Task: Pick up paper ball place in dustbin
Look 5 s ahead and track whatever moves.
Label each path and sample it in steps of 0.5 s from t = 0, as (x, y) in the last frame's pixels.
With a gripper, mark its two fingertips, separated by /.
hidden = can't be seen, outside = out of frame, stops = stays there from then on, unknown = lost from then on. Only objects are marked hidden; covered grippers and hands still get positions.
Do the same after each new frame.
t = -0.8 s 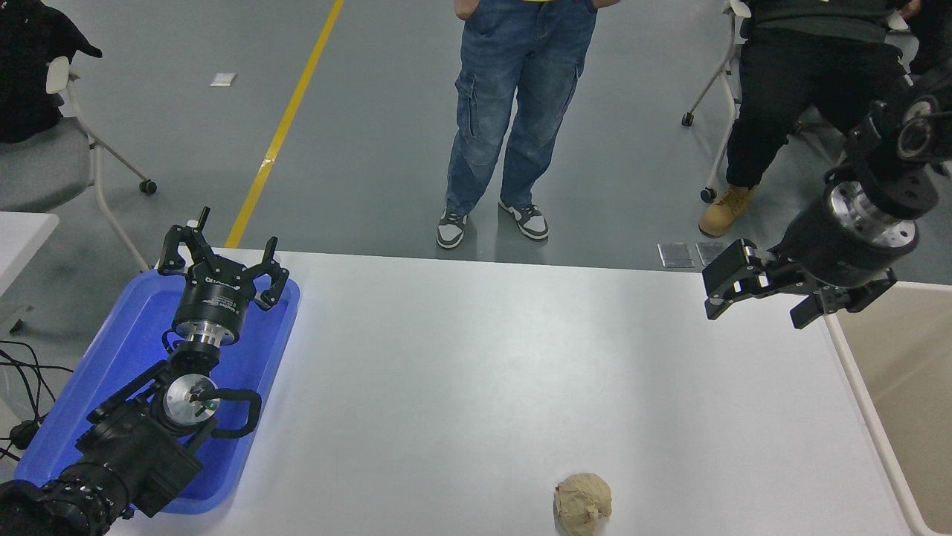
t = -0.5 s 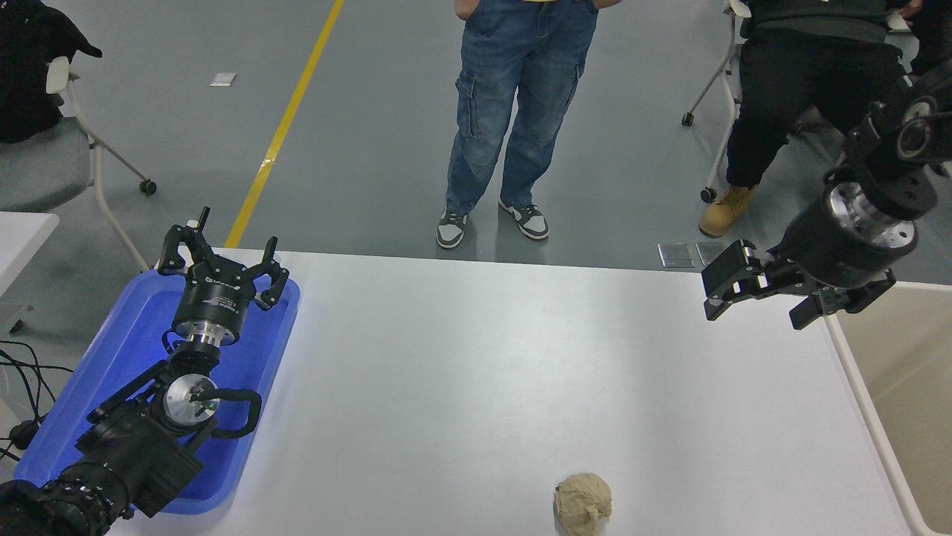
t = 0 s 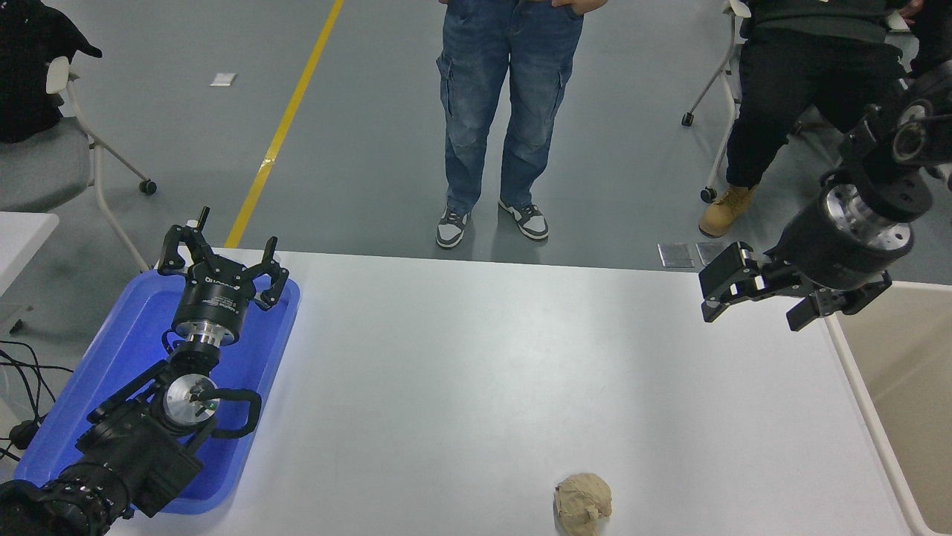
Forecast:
crumpled brown paper ball: (583, 503) (583, 503) (583, 503) (583, 503) (583, 503) (583, 503) (583, 503) (583, 505) (589, 503) (602, 473) (627, 382)
right gripper: (707, 317)/(791, 326) (702, 319)/(786, 329) (698, 318)/(781, 330) (677, 322)/(755, 329) (586, 379)/(656, 373) (557, 434)/(623, 428) (557, 475)/(621, 472) (561, 497)/(626, 494) (571, 500)/(618, 497) (587, 467)/(613, 464) (613, 375)/(637, 372)

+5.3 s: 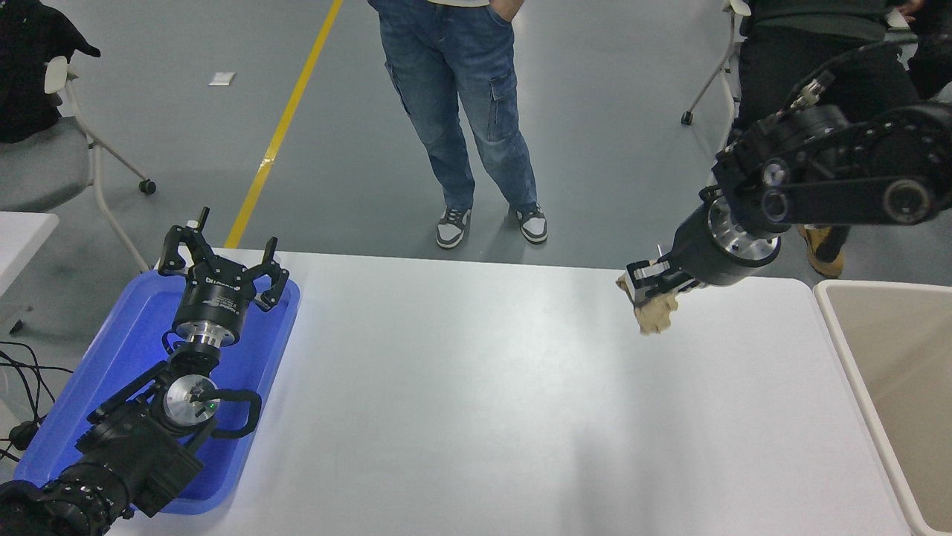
crumpled brown paper ball: (652, 305) (679, 264) (709, 239) (875, 213) hidden hidden hidden hidden hidden hidden hidden
right gripper: (638, 296)/(662, 292) (664, 254)/(691, 249) (693, 227)/(719, 223) (866, 194)/(891, 199) outside outside outside outside (939, 357)/(950, 374) (917, 302)/(948, 290) (870, 212)/(938, 160)

